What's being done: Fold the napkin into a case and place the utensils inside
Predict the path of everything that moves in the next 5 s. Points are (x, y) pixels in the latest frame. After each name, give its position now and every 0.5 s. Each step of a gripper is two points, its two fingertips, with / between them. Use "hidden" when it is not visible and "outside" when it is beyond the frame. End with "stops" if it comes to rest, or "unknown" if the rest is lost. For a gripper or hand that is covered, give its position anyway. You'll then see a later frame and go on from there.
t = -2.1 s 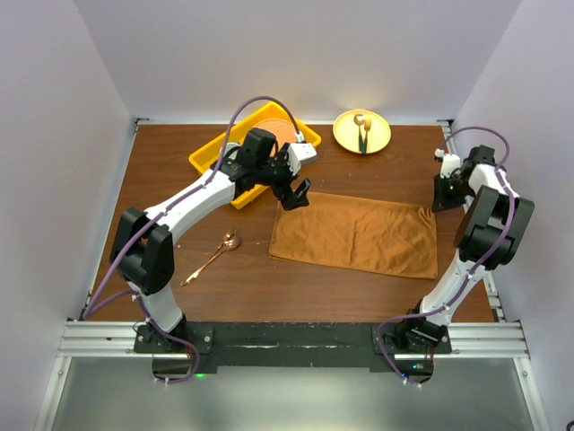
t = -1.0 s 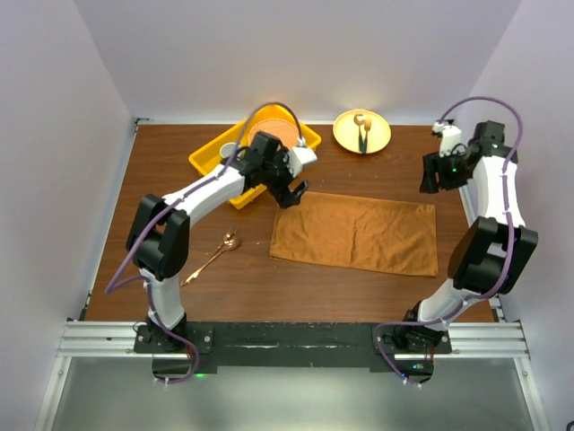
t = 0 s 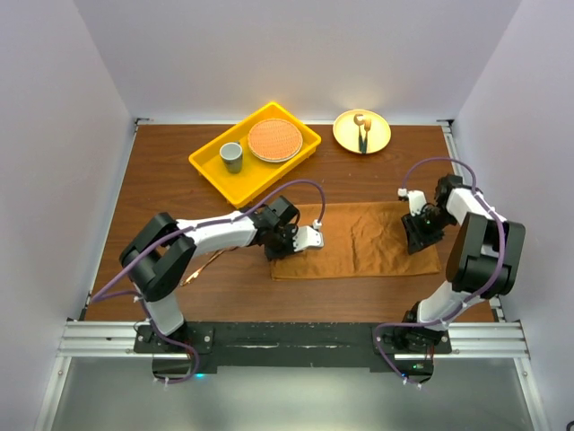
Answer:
robot's left gripper: (283, 254)/(283, 257) (284, 227)/(291, 251) (292, 140)/(313, 167) (311, 203)/(326, 204) (311, 210)/(327, 203) (306, 210)/(322, 201) (306, 210)/(322, 201) (305, 210)/(321, 201) (305, 210)/(320, 201) (306, 205)/(323, 199) (286, 191)/(310, 202)
robot's right gripper: (410, 253)/(417, 250) (408, 221)/(421, 216) (385, 135)/(401, 133) (340, 187)/(350, 197) (336, 196)/(345, 209) (350, 190)/(358, 203) (376, 189)/(380, 201) (393, 185)/(394, 198) (400, 183)/(401, 198) (390, 179)/(397, 191) (352, 188)/(364, 196)

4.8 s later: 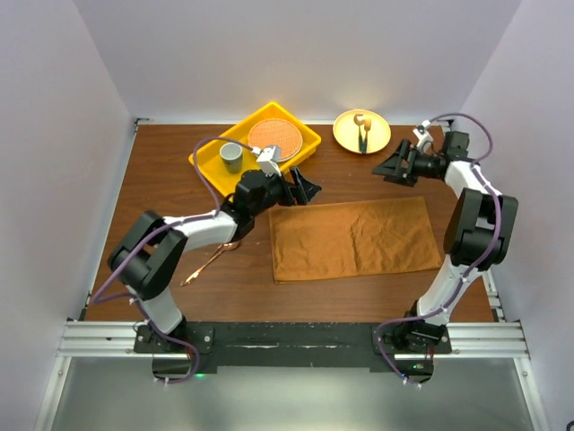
robot's left gripper: (298, 186)/(319, 188) (282, 195)/(304, 214) (285, 191)/(288, 197) (307, 176)/(308, 202) (308, 185)/(303, 209) (300, 190)/(294, 213) (286, 191)/(282, 215) (305, 152)/(310, 181) (300, 183)/(310, 204) (298, 193)/(307, 215) (301, 189)/(310, 212)
robot's right gripper: (373, 172)/(384, 179) (343, 195)/(356, 204) (343, 201)/(357, 210) (342, 206)/(357, 215) (342, 205)/(357, 215) (342, 204)/(357, 215) (342, 204)/(357, 215) (344, 186)/(360, 193) (413, 202)/(427, 204) (429, 220)/(440, 220) (431, 231)/(440, 231)

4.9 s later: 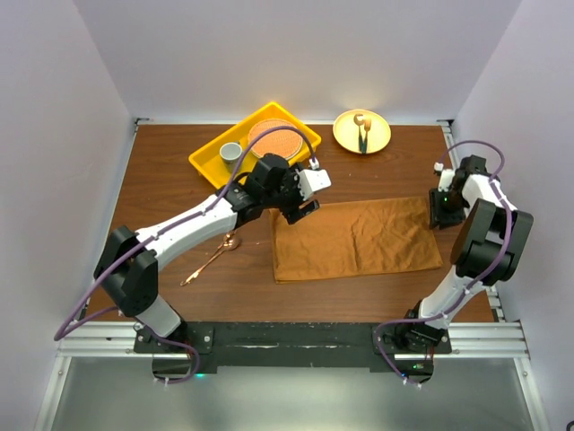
orange-brown cloth napkin: (355, 239) (355, 239) (355, 239) (347, 239) (335, 240) (315, 243) (313, 243) (322, 242) (331, 242) stops
robot's left gripper: (301, 188)/(310, 211) (302, 190)/(310, 212) (302, 189)/(310, 212) (299, 185)/(307, 208) (282, 176)/(294, 197) (258, 171)/(274, 190) (245, 175)/(262, 193) stops
robot's right gripper: (431, 228)/(440, 228) (428, 233)/(437, 234) (430, 234)/(430, 234) (420, 223)/(420, 223) (378, 216)/(378, 216) (309, 225)/(309, 225) (309, 234)/(309, 234) (341, 225)/(341, 225) (327, 228)/(327, 228) (318, 234)/(318, 234) (309, 241)/(310, 241)

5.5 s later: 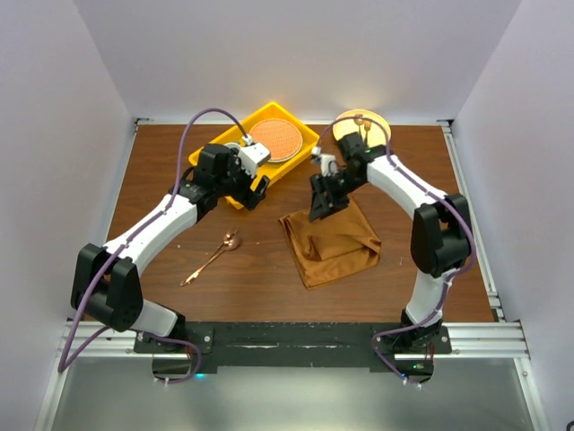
robot's left gripper: (246, 177)/(264, 195) (259, 190)/(272, 207) (294, 224)/(304, 234) (297, 225)/(307, 234) (300, 235)/(310, 240) (307, 237)/(315, 240) (311, 240)/(315, 241) (319, 249)/(319, 250) (317, 270)/(317, 273) (313, 253)/(313, 268) (284, 217)/(290, 229)
robot's right gripper: (311, 220)/(320, 218) (334, 222)/(344, 218) (346, 235)/(356, 230) (356, 237)/(360, 234) (361, 246)/(364, 242) (365, 245)/(369, 242) (370, 242)/(375, 238) (376, 237)/(381, 234) (373, 237)/(380, 232) (373, 252)/(378, 248) (375, 242)/(378, 241)

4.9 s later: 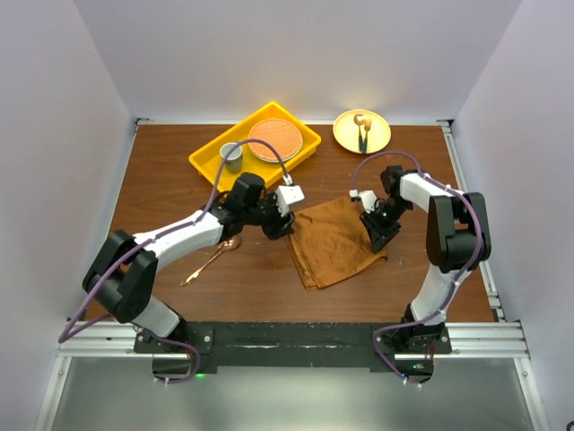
orange-brown cloth napkin: (336, 241) (335, 229) (335, 225) (334, 230) stops
robot's left gripper: (289, 219)/(294, 231) (278, 219)/(283, 230) (287, 215)/(289, 220) (291, 248)/(291, 249) (300, 238)/(301, 247) (309, 249)/(306, 260) (312, 256)/(309, 264) (319, 251)/(316, 259) (318, 255)/(316, 261) stops
robot's right gripper: (374, 251)/(377, 249) (370, 207)/(375, 204) (365, 201)/(371, 198) (362, 216)/(367, 214) (360, 210)/(365, 207) (374, 229)/(381, 229) stops

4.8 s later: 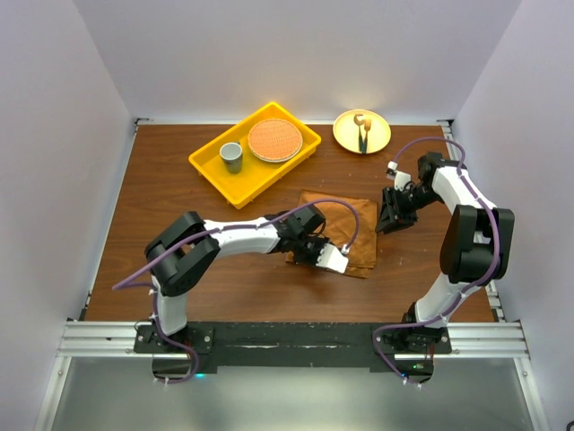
robot's left gripper: (320, 257)/(317, 263) (320, 255)/(318, 260) (320, 254)/(319, 258) (316, 255)/(315, 256) (316, 253)/(315, 255) (315, 251)/(315, 252) (313, 251)/(312, 251) (310, 254)/(310, 254) (308, 256)/(308, 257) (306, 259)/(306, 260) (304, 261)/(304, 262)
robot's right gripper: (376, 231)/(383, 232) (375, 231)/(382, 233) (375, 231)/(383, 233) (376, 231)/(383, 233) (376, 231)/(383, 233) (376, 230)/(383, 231) (375, 230)/(383, 231) (375, 229)/(382, 231) (374, 230)/(381, 232) (372, 228)/(379, 231) (365, 223)/(372, 227)

